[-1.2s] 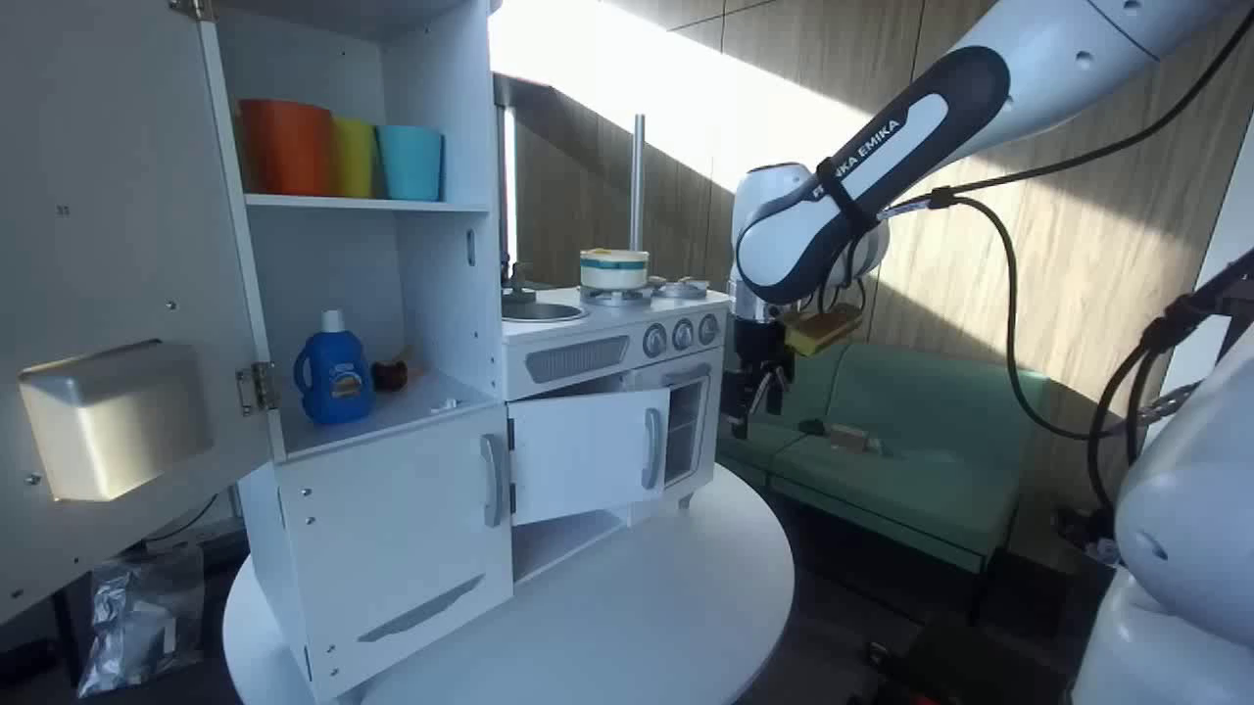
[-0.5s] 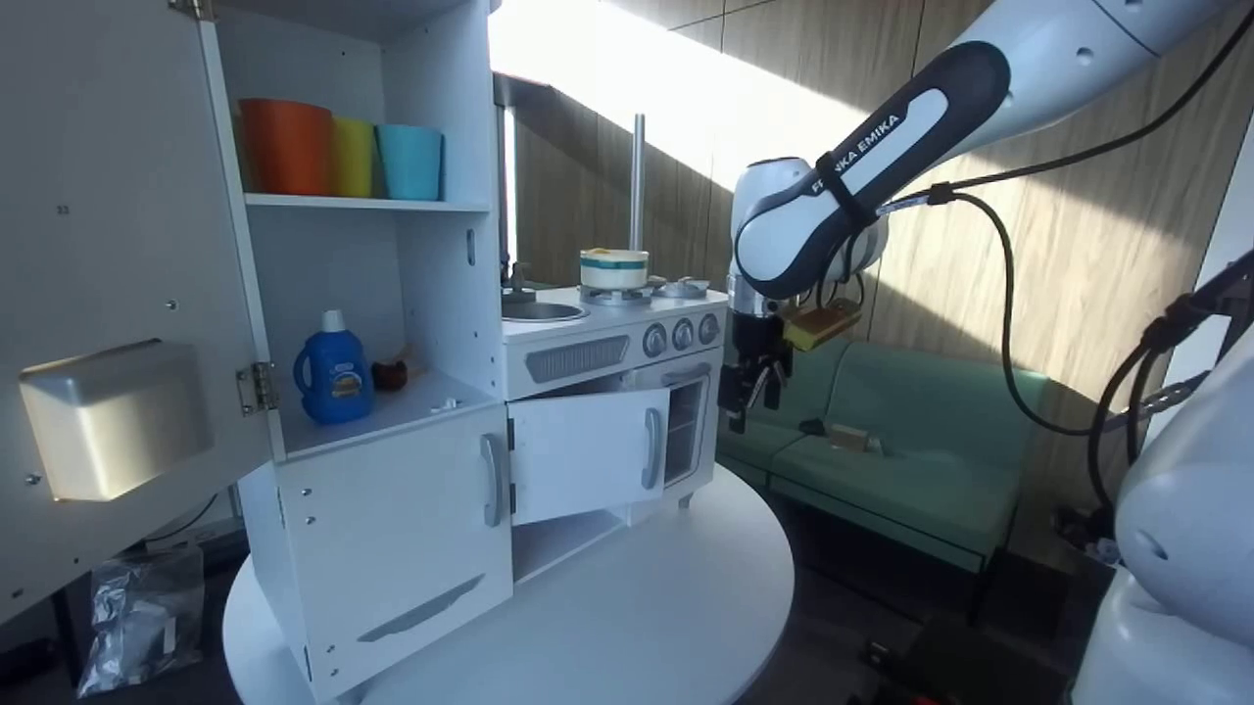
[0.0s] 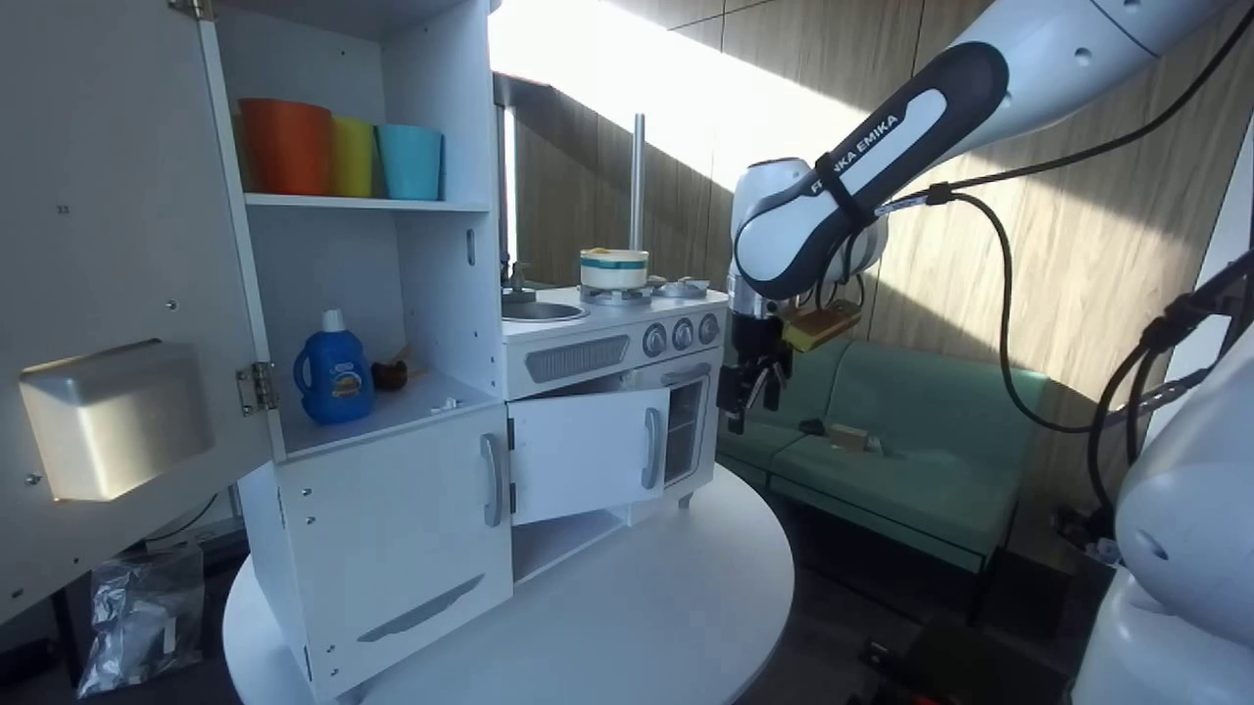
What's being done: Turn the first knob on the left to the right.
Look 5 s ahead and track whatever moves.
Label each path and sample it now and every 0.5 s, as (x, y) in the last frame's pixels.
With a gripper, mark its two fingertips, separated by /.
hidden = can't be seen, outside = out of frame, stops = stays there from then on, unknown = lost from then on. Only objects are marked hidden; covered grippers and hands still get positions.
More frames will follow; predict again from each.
gripper: (769, 409)/(736, 431) (745, 378)/(710, 398) (712, 327)/(680, 347) (684, 322)/(656, 341) (698, 328)/(671, 348) (694, 331)/(666, 351) (683, 333)/(652, 349) (671, 337)/(639, 352) (673, 343)/(641, 361) (674, 340)/(641, 357) (668, 342)/(648, 353)

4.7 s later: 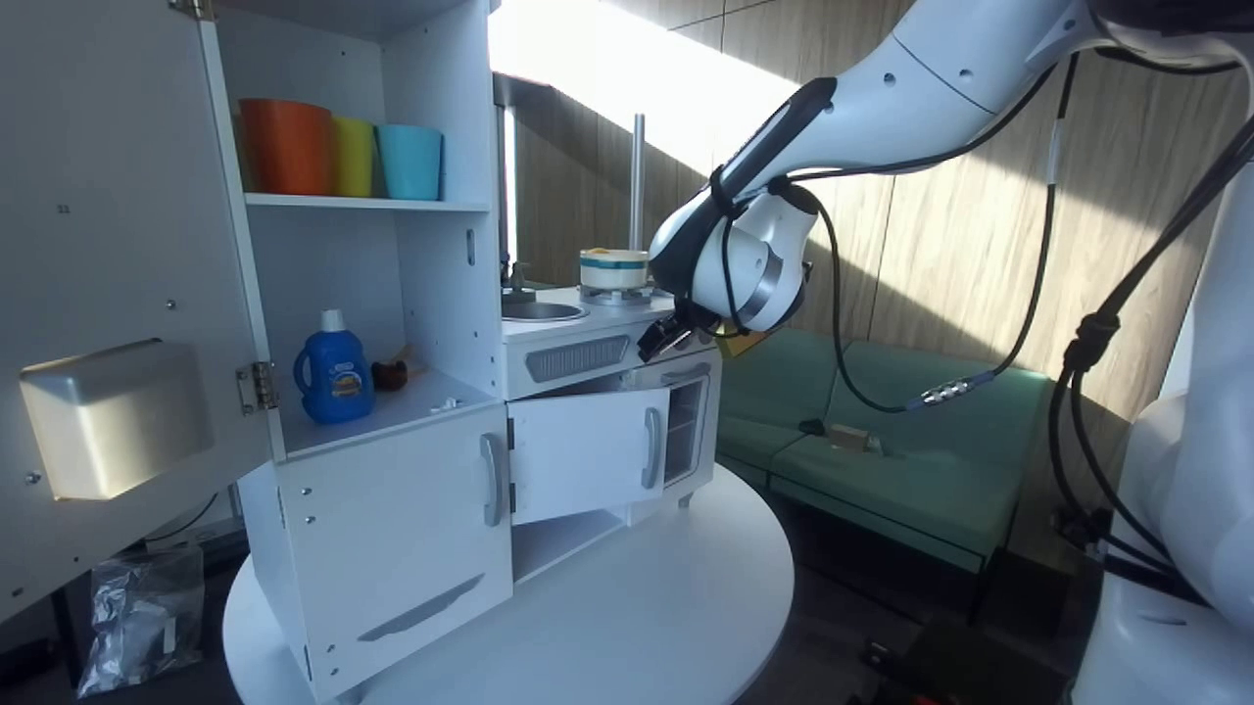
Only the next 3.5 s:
gripper: (672, 340)/(642, 357) (665, 341)/(651, 348) (665, 341)/(651, 348) (666, 343)/(651, 347) (666, 345)/(651, 346) (667, 343)/(650, 342) (684, 336)/(650, 338) (704, 351)/(672, 363)

